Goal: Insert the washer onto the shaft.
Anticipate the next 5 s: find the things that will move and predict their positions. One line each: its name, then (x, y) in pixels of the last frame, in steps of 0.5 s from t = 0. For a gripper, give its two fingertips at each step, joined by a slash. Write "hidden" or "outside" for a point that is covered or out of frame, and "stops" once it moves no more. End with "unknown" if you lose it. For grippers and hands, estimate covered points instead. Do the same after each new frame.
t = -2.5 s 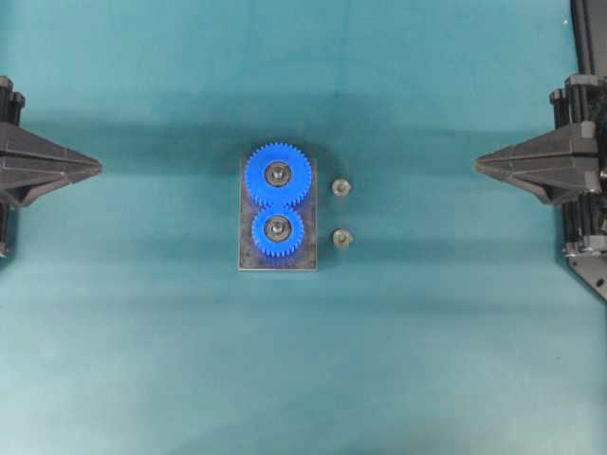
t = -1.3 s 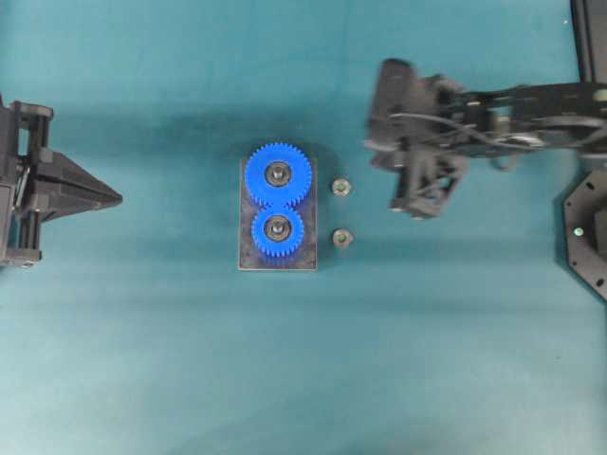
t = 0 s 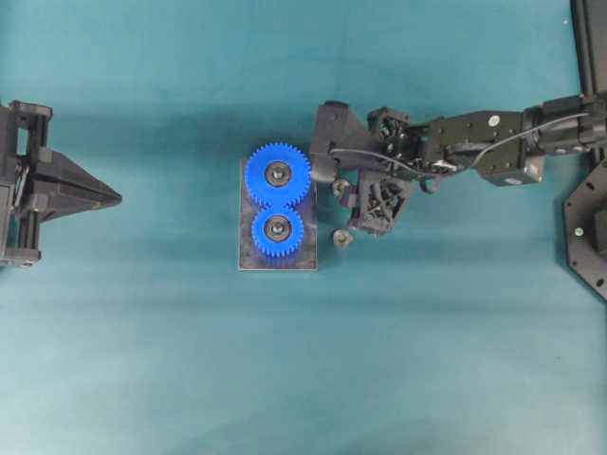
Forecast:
small metal washer: (341, 187) (331, 179) (318, 172) (284, 171) (276, 172) stops
robot's right gripper: (340, 205)/(346, 173) (349, 200)/(352, 184) (319, 177)/(322, 159) (279, 174)/(283, 155) (277, 180)/(280, 161) (277, 182)/(281, 163) (274, 185)/(279, 160) (270, 188)/(279, 138) (351, 246)/(353, 198) (347, 263)/(349, 219) (342, 257)/(344, 225)

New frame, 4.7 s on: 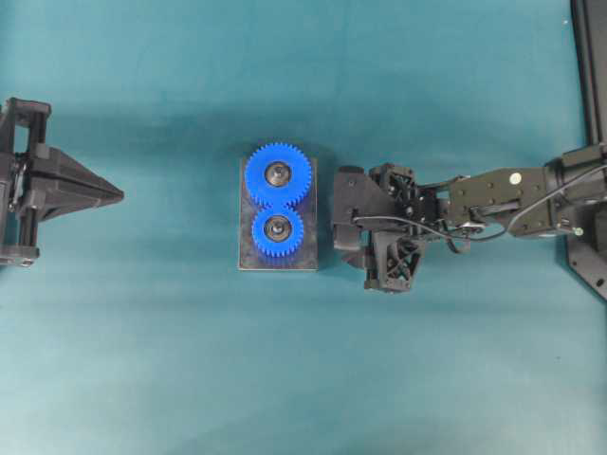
small metal washer: hidden hidden (335, 230) (314, 221) (281, 226) stops
robot's right gripper: (343, 262)/(345, 224) (342, 251)/(344, 225) (343, 242)/(344, 224) (316, 228)/(318, 208) (283, 228)/(285, 209) (275, 231)/(277, 211) (280, 236)/(282, 217) (277, 235)/(279, 216) (278, 236)/(280, 216) (275, 244)/(280, 203) (283, 220)/(289, 177)

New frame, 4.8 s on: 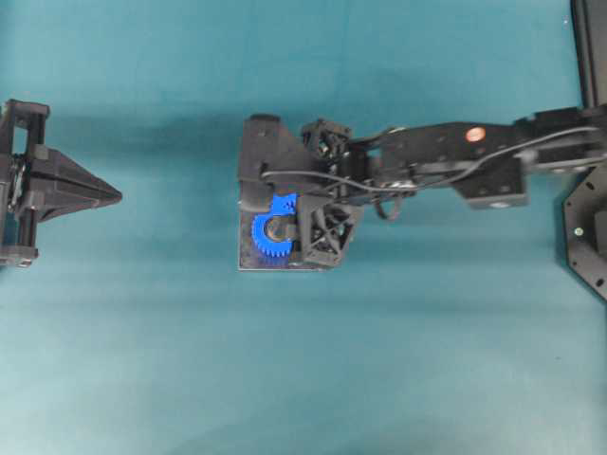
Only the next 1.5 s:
robot's right gripper: (274, 232)/(279, 191) (305, 204)/(310, 161) (354, 191)/(358, 155) (396, 190)/(399, 155)

